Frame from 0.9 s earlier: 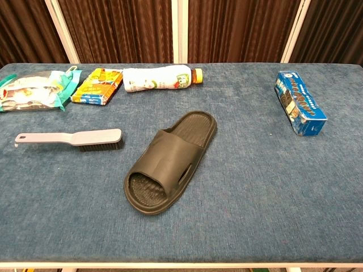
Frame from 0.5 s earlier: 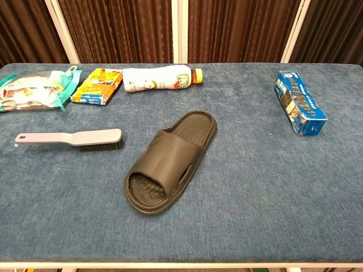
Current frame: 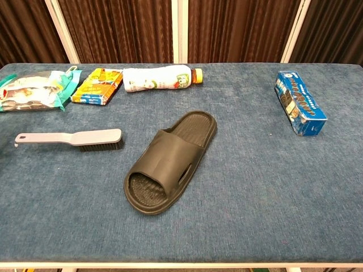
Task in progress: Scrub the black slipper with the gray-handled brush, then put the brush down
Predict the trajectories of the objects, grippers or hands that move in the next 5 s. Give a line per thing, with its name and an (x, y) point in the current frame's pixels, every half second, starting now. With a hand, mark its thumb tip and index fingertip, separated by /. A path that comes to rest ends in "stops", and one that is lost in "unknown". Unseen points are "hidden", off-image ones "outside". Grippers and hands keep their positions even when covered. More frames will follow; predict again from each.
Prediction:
gray-handled brush: (75, 139) (75, 139) (75, 139) (74, 140) (71, 141) (69, 127) (67, 82) (79, 94) (107, 134) (123, 132) (129, 132)
left robot hand: outside (40, 148)/(58, 123) (45, 154)/(62, 129) (49, 164)/(62, 142) (54, 172)/(57, 153) (55, 152)/(59, 142) (40, 115)/(46, 111) (45, 127)/(49, 124) (73, 156)/(76, 152) (92, 152)/(95, 147) (100, 150)/(103, 146)
right robot hand: outside outside outside outside outside outside (358, 108)/(313, 41) (290, 120)/(243, 71) (215, 137)/(166, 111) (210, 141)/(164, 117) (207, 142)/(168, 121)

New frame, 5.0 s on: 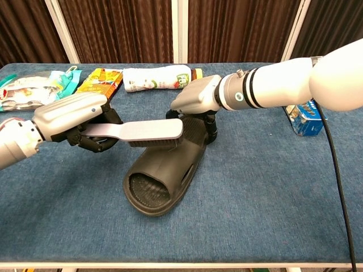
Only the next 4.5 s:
gray-handled brush: (129, 132) (125, 159) (126, 144) (129, 140) (125, 155) (127, 144) (108, 151) (83, 125) (65, 124) (82, 151)
left robot hand: (100, 150)/(103, 146) (102, 178)/(107, 173) (103, 157)/(108, 153) (108, 155)/(112, 151) (101, 179)/(106, 174) (105, 169)/(111, 165) (86, 178)/(92, 173) (65, 153)/(71, 148) (49, 142)/(57, 126) (44, 135)/(59, 71)
right robot hand: (207, 142)/(168, 121) (208, 141)/(171, 124) (208, 142)/(171, 124) (209, 141)/(172, 124) (211, 139)/(173, 122) (211, 139)/(173, 122) (212, 138)/(172, 119) (224, 128)/(174, 94) (279, 83)/(233, 31) (348, 76)/(312, 10)

